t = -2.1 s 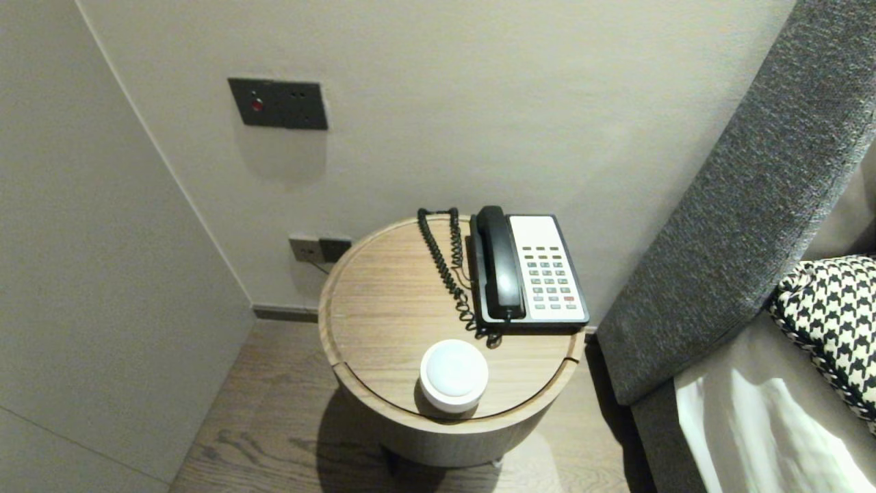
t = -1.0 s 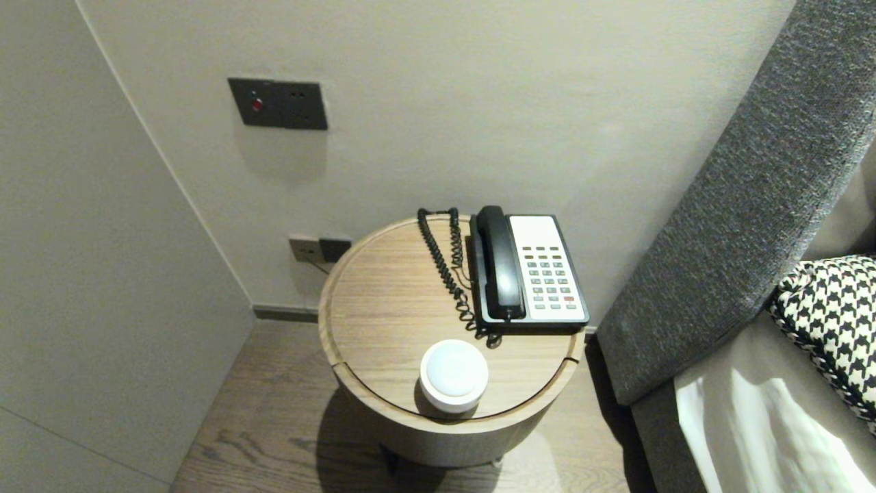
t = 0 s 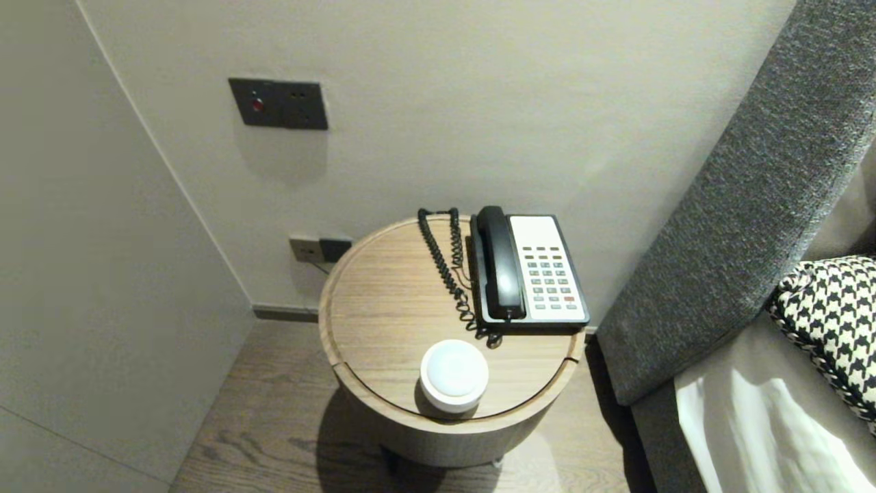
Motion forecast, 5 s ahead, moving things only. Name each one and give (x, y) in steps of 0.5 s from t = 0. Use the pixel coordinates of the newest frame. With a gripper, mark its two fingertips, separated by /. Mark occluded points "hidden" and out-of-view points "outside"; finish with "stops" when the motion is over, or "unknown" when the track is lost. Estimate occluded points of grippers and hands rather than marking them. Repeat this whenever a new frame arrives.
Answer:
curved wooden drawer: (452, 386) (452, 386) (452, 386) (452, 386) (452, 386) (452, 386) (452, 386) (452, 395) (454, 422) (457, 449) (460, 471)
robot's right gripper: outside outside (668, 331)/(670, 331) (599, 376)/(601, 377) (573, 368)/(575, 369) (562, 377)/(564, 377) (558, 366)/(560, 366) (556, 378)/(558, 378) (564, 399)/(566, 399) (575, 430)/(578, 430) (588, 470)/(590, 470)

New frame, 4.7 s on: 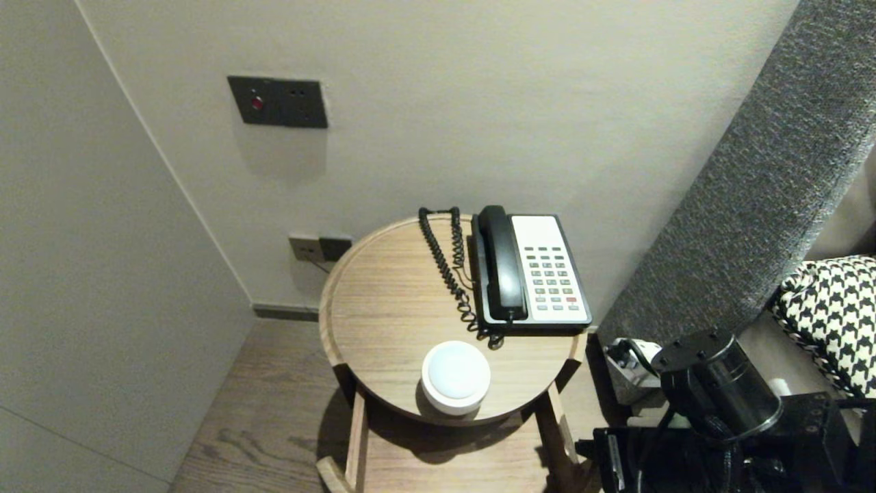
curved wooden drawer: (457, 460) (461, 479) stops
robot's right gripper: (582, 448)/(585, 447) (595, 492)/(597, 491) outside outside (622, 477)/(625, 476) (627, 354)/(630, 354) (549, 323)/(551, 323) (497, 346)/(517, 341) (453, 358)/(513, 337) (444, 365)/(517, 336) (438, 375)/(515, 340)

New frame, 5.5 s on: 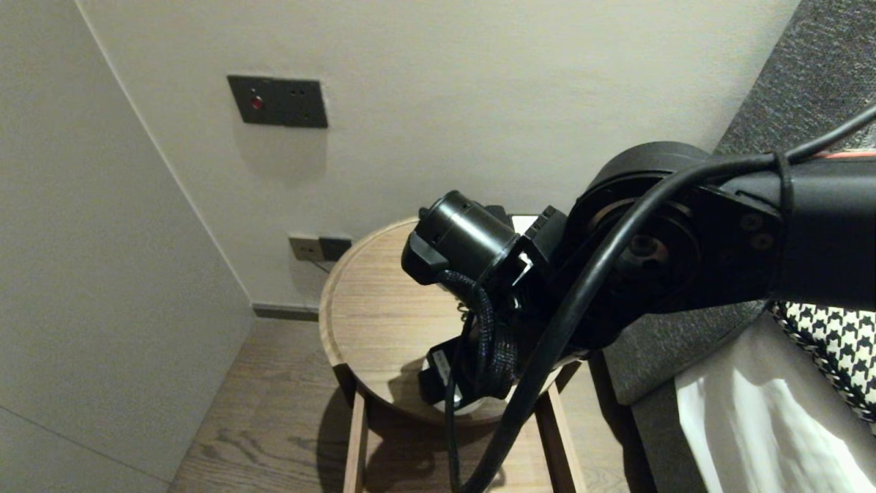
round white puck-shaped device: (456, 378) (456, 378) (456, 378) (456, 378) (456, 378) (456, 378) (456, 378) (456, 378) (483, 389) (512, 400) (544, 444)
robot's right gripper: (426, 392)/(504, 352) (426, 402)/(503, 361) (424, 404)/(500, 363) (420, 405)/(494, 364) (418, 409)/(491, 368) (419, 412)/(491, 370) (416, 411)/(487, 369) (423, 407)/(479, 374) (424, 396)/(482, 365) (463, 408)/(526, 375) outside/(596, 454)

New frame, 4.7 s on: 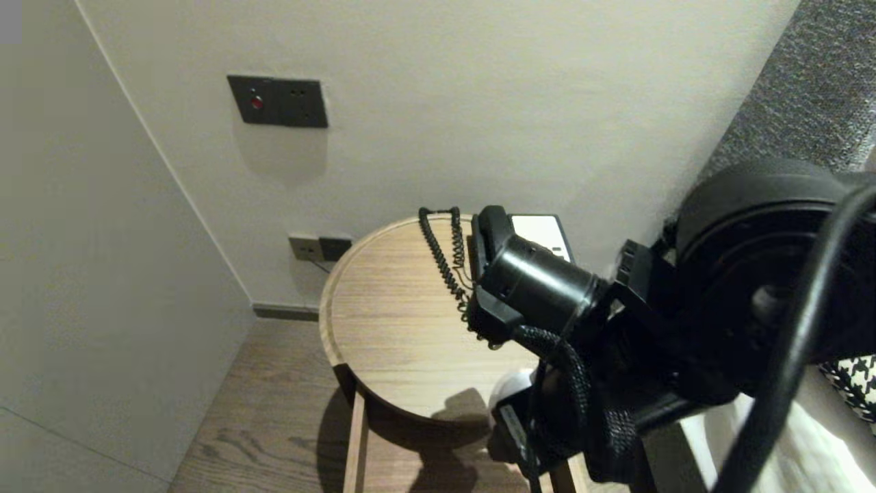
round white puck-shaped device: (526, 405) (560, 477) hidden hidden hidden (472, 490) (467, 484) hidden hidden hidden hidden
robot's right gripper: (497, 447)/(562, 409) outside/(602, 479) outside outside outside outside outside outside outside outside/(495, 482) outside/(496, 483)

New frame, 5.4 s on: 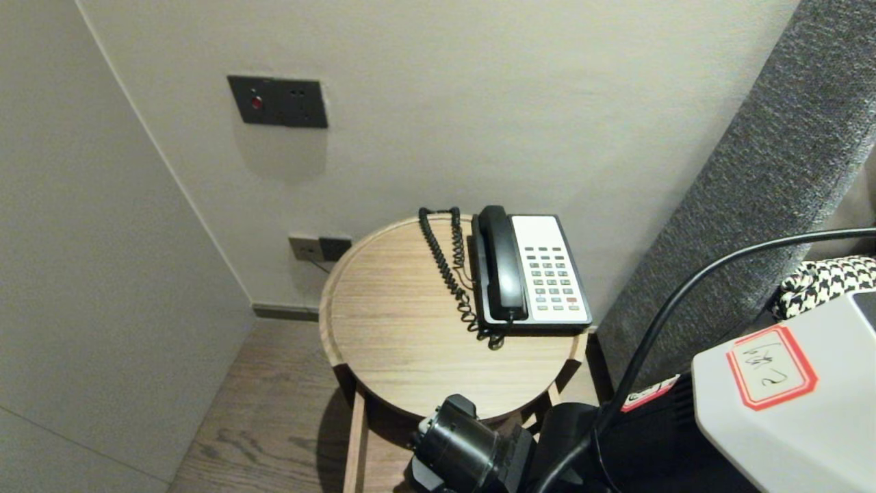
robot's right gripper: outside/(495, 487) outside/(496, 489) outside/(497, 488) outside/(502, 481) outside/(511, 466) outside/(529, 448) (504, 470)/(576, 417) (616, 409)/(650, 399) (715, 478)/(718, 478) outside outside

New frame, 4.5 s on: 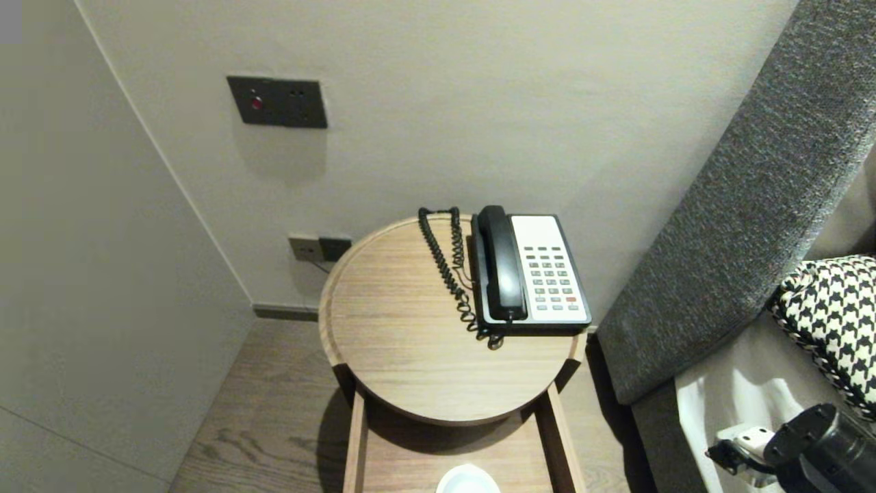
round white puck-shaped device: (468, 490) (468, 490) (468, 490) (466, 484) (461, 437) hidden hidden hidden hidden hidden hidden
curved wooden drawer: (461, 479) (461, 479) (461, 479) (460, 473) (456, 447) (453, 414) (452, 392) stops
robot's right gripper: outside outside outside outside (582, 485)/(584, 483) (555, 444)/(557, 443) (542, 420)/(544, 419) (541, 414)/(544, 413) (544, 415)/(546, 414) (605, 440)/(607, 439) (703, 394)/(706, 394)

